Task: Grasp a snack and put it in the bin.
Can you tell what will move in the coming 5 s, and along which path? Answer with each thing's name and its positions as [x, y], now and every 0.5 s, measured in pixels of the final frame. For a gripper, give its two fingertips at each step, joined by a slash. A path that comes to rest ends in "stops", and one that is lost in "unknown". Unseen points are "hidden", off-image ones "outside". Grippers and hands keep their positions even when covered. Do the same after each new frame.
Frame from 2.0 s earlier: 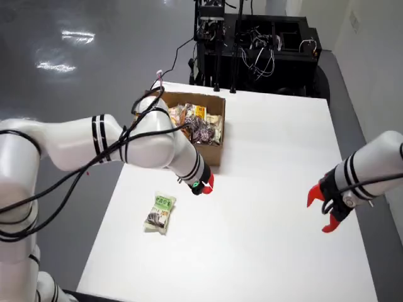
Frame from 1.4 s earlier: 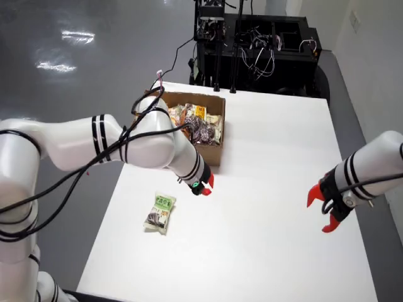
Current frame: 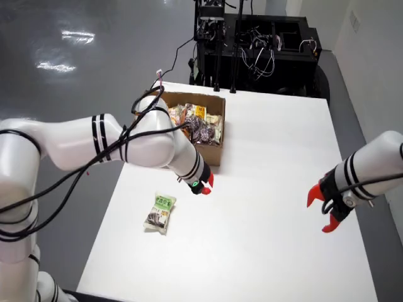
left gripper: [212, 187]/[211, 191] [211, 186]/[209, 189] [210, 184]/[209, 188] [210, 183]/[209, 186] [207, 183]/[206, 186] [203, 184]/[203, 186] [202, 181]/[202, 183] [205, 182]/[205, 185] [200, 181]/[200, 183] [185, 189]/[186, 193] [170, 197]/[174, 203]

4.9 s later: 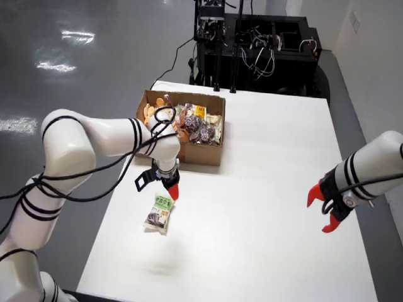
green and white snack packet: [160, 213] [160, 213] [160, 213] [160, 213] [160, 213] [159, 212] [157, 212] [159, 207] [162, 201] [165, 196] [164, 170]
left gripper: [172, 194]/[176, 201] [162, 205]/[167, 214] [154, 201]/[162, 212] [155, 202]/[168, 215] [153, 203]/[169, 216] [154, 205]/[167, 216] [158, 208]/[166, 216] [161, 205]/[167, 212] [164, 200]/[169, 207] [166, 196]/[171, 202] [166, 169]/[170, 174]

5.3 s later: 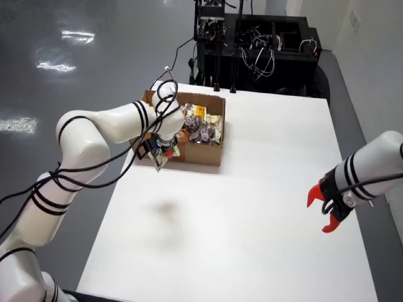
green and white snack packet: [164, 154] [172, 131] [182, 110] [194, 123] [200, 136] stops
left gripper: [166, 153]/[169, 158] [174, 131]/[178, 136] [179, 112]/[186, 118] [177, 111]/[189, 118] [176, 114]/[189, 121] [180, 117]/[190, 122] [188, 118]/[196, 122] [198, 130]/[203, 134] [203, 149]/[205, 153] [203, 167]/[204, 170] [203, 185]/[203, 187]

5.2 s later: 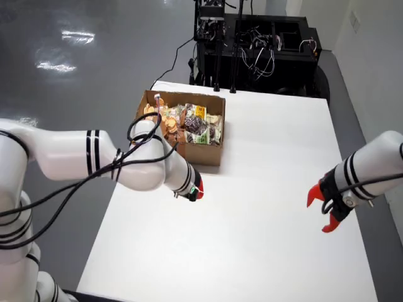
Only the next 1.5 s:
left gripper: [203, 192]/[203, 194] [197, 195]/[196, 198] [191, 198]/[190, 201] [186, 201]/[184, 204]

